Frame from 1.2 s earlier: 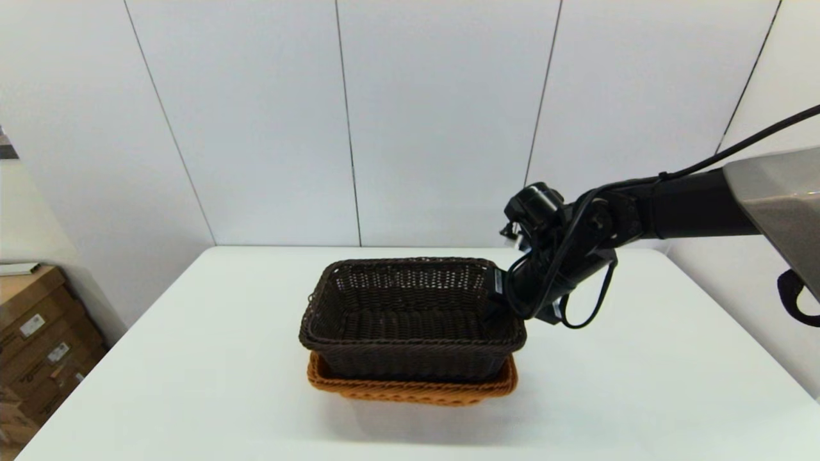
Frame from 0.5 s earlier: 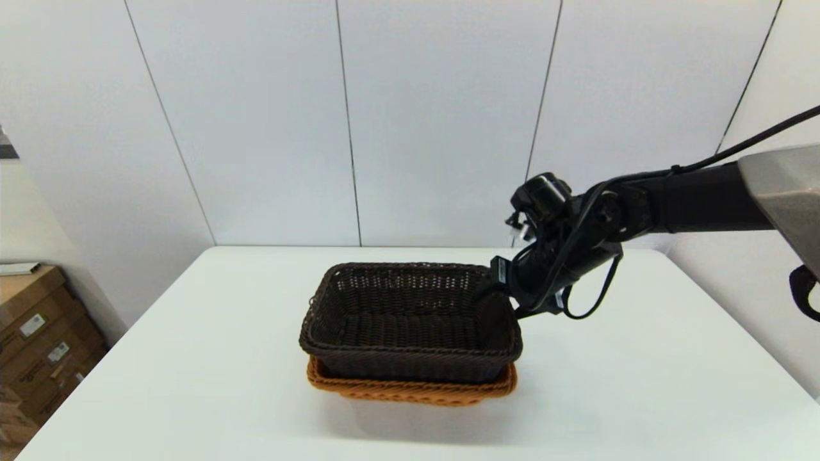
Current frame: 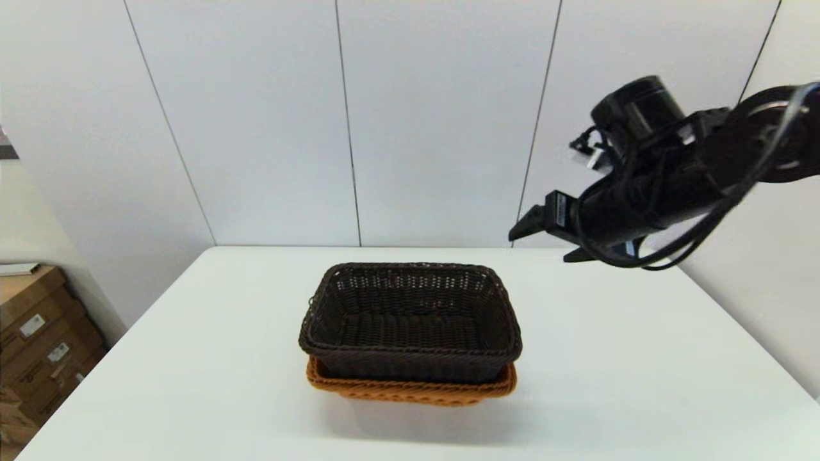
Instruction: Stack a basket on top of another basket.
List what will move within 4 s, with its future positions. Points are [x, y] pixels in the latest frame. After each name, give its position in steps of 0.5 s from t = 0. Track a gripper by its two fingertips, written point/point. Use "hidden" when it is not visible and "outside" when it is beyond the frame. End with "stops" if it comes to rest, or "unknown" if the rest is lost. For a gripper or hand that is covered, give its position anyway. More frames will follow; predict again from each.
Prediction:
robot's right gripper: [511, 245]/[563, 265] [653, 275]/[728, 301] outside outside outside outside outside outside outside

